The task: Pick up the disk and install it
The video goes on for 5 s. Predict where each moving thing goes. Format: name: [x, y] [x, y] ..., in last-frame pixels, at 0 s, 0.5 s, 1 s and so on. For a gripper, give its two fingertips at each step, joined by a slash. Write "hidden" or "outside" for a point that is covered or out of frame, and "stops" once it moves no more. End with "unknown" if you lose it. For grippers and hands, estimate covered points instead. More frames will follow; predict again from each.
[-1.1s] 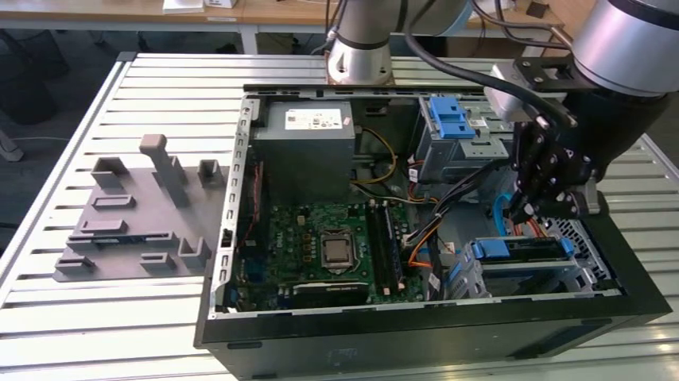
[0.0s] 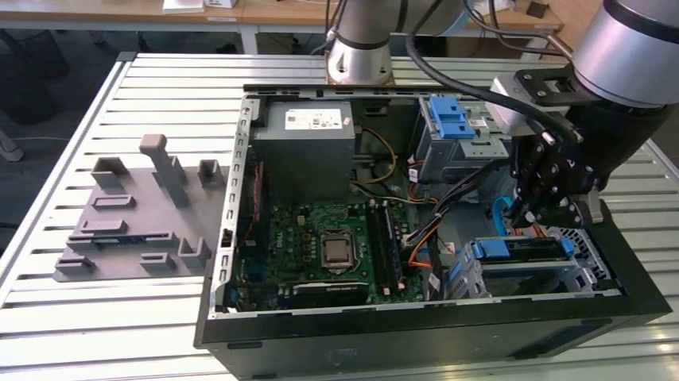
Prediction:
gripper: [517, 219]/[520, 224] [519, 224]/[522, 229] [520, 225]/[523, 231] [521, 229]/[523, 234] [521, 232]/[524, 237] stops

